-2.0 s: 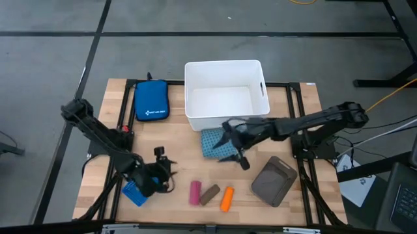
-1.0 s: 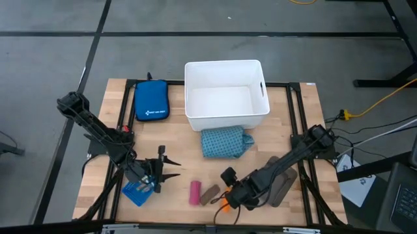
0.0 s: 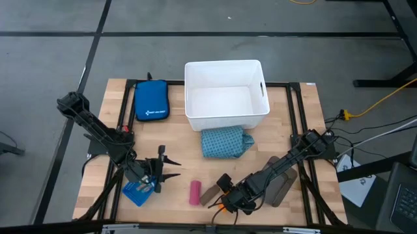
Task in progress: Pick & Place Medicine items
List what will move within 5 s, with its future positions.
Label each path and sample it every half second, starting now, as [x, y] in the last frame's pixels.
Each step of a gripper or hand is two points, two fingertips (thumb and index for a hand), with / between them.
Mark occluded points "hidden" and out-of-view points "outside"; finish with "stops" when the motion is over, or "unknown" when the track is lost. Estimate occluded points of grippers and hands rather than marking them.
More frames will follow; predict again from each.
orange bandage roll: [225, 200] [220, 202] [237, 184] [253, 166] [272, 163] [274, 171] [275, 175] [275, 177] stops
robot's right gripper: [232, 201]/[225, 193] [224, 202]/[222, 199] [241, 174]/[240, 170] [255, 168]/[257, 165] [274, 171]/[277, 169] [277, 176]/[280, 174] [281, 181]/[283, 179] [279, 182]/[284, 177] [275, 184]/[283, 178] [247, 189]/[250, 179] [219, 198]/[218, 188]

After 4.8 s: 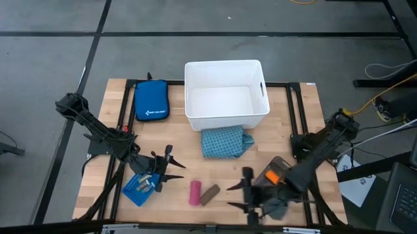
brown bandage roll: [209, 194] [209, 194] [209, 194] [209, 194] [209, 194] hidden hidden hidden hidden [273, 181] [273, 181]
robot's right gripper: [227, 202]/[226, 190] [215, 202]/[212, 193] [212, 198]/[209, 189] [213, 199]/[209, 191] [212, 197]/[209, 189] [213, 194]/[213, 190] [223, 176]/[223, 171] [251, 164]/[253, 160] [268, 178]/[271, 175] [274, 184]/[278, 182] [272, 187]/[276, 185]

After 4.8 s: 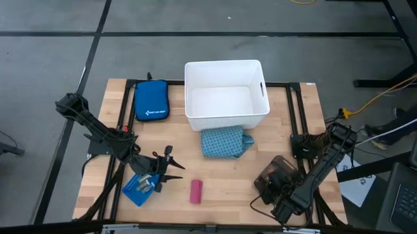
hand on the right: outside outside outside outside outside outside outside [369, 103]/[373, 108] [370, 80]/[373, 84] [324, 41]/[324, 45] [243, 4]/[239, 6]
robot's right gripper: [272, 184]/[275, 182] [272, 186]/[275, 184] [271, 189]/[279, 184] [269, 190]/[280, 183] [270, 190]/[281, 183] [272, 186]/[284, 179] [272, 185]/[283, 178] [254, 183]/[264, 175] [218, 187]/[226, 176] [203, 195]/[210, 186] [195, 192]/[203, 184]

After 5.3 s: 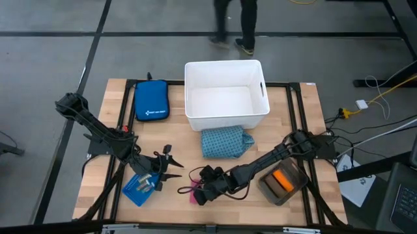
pink bandage roll: [196, 191] [198, 191] [200, 190] [213, 185] [242, 175] [265, 174] [271, 181] [273, 184] [273, 184] [272, 185] [270, 188]
robot's right gripper: [194, 190]/[202, 182] [191, 192]/[198, 185] [193, 192]/[196, 189] [213, 179]/[216, 176] [239, 173]/[243, 170] [263, 175]/[268, 173] [271, 179]/[275, 176] [278, 180]/[283, 178] [276, 183]/[280, 180] [275, 184]/[279, 182] [272, 192]/[276, 189]

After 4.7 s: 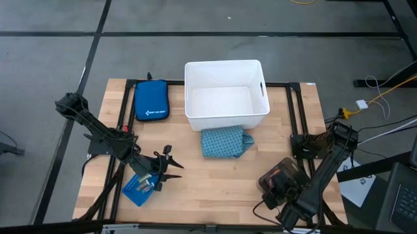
pink bandage roll: [271, 186] [269, 189] [268, 192] stops
robot's right gripper: [274, 186]/[278, 184] [270, 195]/[273, 192] [268, 195]/[271, 191] [266, 197]/[273, 189] [267, 198]/[275, 188] [261, 186]/[269, 178] [244, 162]/[252, 154] [228, 168]/[234, 157] [214, 180]/[216, 167] [220, 178]/[221, 167] [218, 176]/[220, 165]

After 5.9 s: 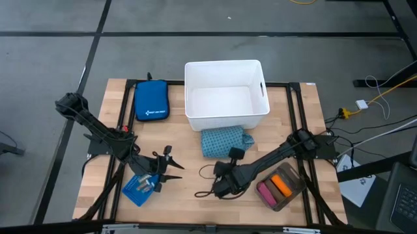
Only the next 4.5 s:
teal patterned cloth: [225, 142] [225, 142] [225, 142] [224, 140] [223, 139] [225, 140] [227, 144] [226, 145] [219, 143] [217, 112]
robot's right gripper: [224, 172]/[230, 156] [225, 168]/[230, 152] [226, 162]/[229, 147] [224, 158]/[227, 144] [223, 153]/[225, 144] [225, 148]/[226, 148] [229, 155]/[229, 155] [236, 154]/[236, 154] [232, 153]/[232, 153] [231, 127]/[231, 127]

